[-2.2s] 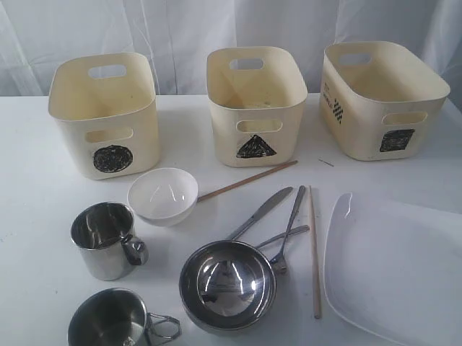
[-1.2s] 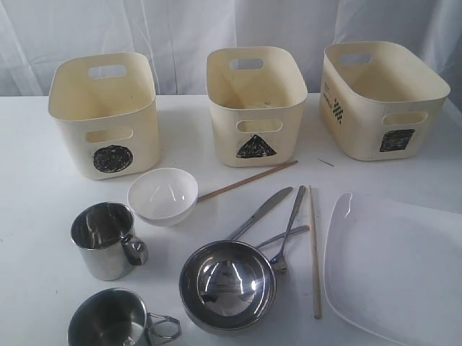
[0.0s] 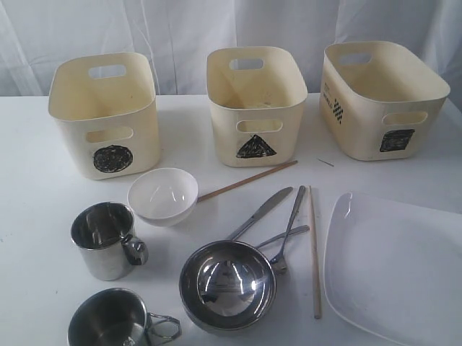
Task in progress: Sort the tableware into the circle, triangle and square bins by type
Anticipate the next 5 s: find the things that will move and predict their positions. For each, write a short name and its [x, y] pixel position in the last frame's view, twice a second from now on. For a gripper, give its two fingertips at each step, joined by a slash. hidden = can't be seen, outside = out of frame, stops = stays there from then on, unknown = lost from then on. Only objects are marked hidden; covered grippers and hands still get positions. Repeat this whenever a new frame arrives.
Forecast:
steel mug with solid handle: [107, 241] [107, 241] [107, 241] [107, 241] [107, 241] [107, 241] [106, 238] [83, 204] [74, 75] [87, 69] [102, 98]
robot's left gripper: outside outside outside outside [52, 149]/[92, 143] [61, 197]/[100, 197] [81, 211]/[112, 212] [79, 180]/[88, 181] [55, 23]/[65, 25] [68, 48]/[76, 49] [88, 78]/[95, 78]

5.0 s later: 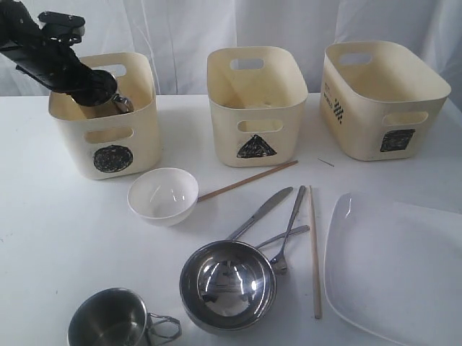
steel mug with solid handle: [102, 98] [102, 117] [99, 126] stops
steel mug with wire handle: [114, 322] [114, 322] [114, 322] [114, 322] [114, 322] [114, 322] [112, 321] [110, 319] [108, 318] [121, 199] [115, 151]
robot's left gripper: [88, 78]/[95, 78] [88, 92]/[102, 92] [78, 62]/[94, 62] [48, 66]/[65, 64] [56, 197]/[74, 196] [57, 253]/[94, 255] [67, 248]/[104, 252] [85, 268]/[119, 281] [98, 293]/[115, 299] [126, 208]/[132, 210] outside

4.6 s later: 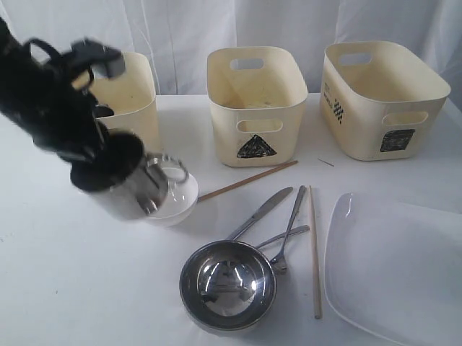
steel mug with wire handle: [124, 175] [112, 145] [100, 115] [91, 92] [89, 97] [88, 101] hidden hidden hidden [88, 101] [88, 101]
white bowl: [163, 197] [163, 197] [163, 197] [163, 197] [163, 197] [163, 197] [163, 197] [163, 197] [159, 199] [136, 208] [120, 134]
robot's left gripper: [121, 154]/[127, 157] [50, 1]/[57, 3] [73, 57]/[79, 59] [77, 72]/[85, 74] [67, 42]/[92, 44] [150, 117]/[172, 118] [124, 152]/[157, 157] [129, 167]/[162, 173] [132, 183]/[164, 189] [134, 193]/[139, 194] [110, 119]/[116, 120]

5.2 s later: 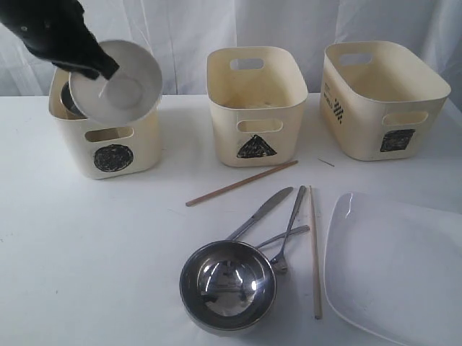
steel mug with wire handle: [88, 101] [88, 101] [79, 104] [79, 102] [79, 99] [79, 99] [79, 99] hidden hidden hidden [79, 99]
white bowl: [115, 82] [95, 70] [115, 97] [116, 102] [117, 105] [117, 105] [117, 105] hidden [117, 105] stops
robot's left gripper: [98, 48]/[104, 51] [78, 39]/[84, 42] [99, 72]/[105, 74] [79, 53]/[102, 61] [79, 46]/[104, 52] [165, 166]/[185, 176] [186, 183]/[215, 194] [209, 225]/[237, 241] [202, 241]/[229, 259] [204, 238]/[230, 256] [206, 250]/[233, 266]

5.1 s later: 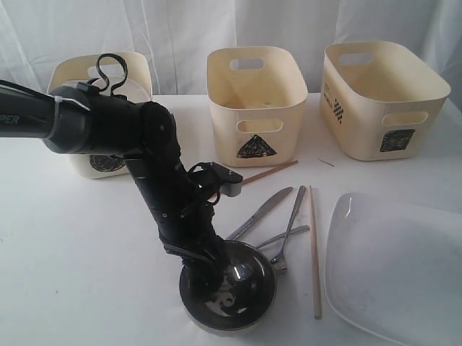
steel bowl: [227, 287] [224, 282] [194, 218] [117, 70] [88, 40] [105, 58] [98, 62] [119, 98] [119, 98] hidden hidden
robot's left gripper: [207, 248]/[234, 265] [217, 254]/[226, 259] [206, 185]/[215, 192] [97, 5]/[110, 15] [72, 5]/[83, 10] [88, 22]/[98, 27] outside [89, 12]/[114, 20] [136, 36]/[154, 45] [193, 95]/[205, 102] [193, 128]/[215, 139]

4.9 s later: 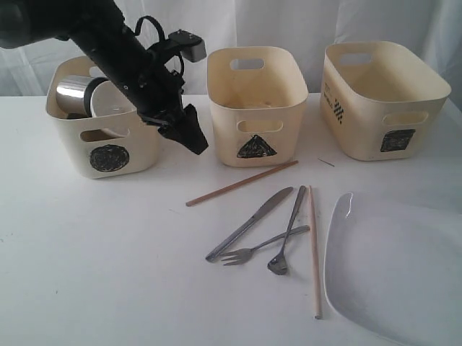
wooden chopstick: [242, 183] [242, 183] [242, 183] [241, 186] [239, 188] [236, 190] [248, 160] [299, 88] [304, 38] [313, 57] hidden
robot's left gripper: [193, 120]/[214, 131] [197, 162]/[218, 173] [205, 168]/[224, 181] [212, 177]/[227, 194] [207, 187]/[210, 191] [203, 197]/[206, 201] [210, 163]/[214, 166] [262, 100]/[267, 103] [269, 48]/[275, 52] [262, 51]/[278, 64] [277, 108]/[291, 117]

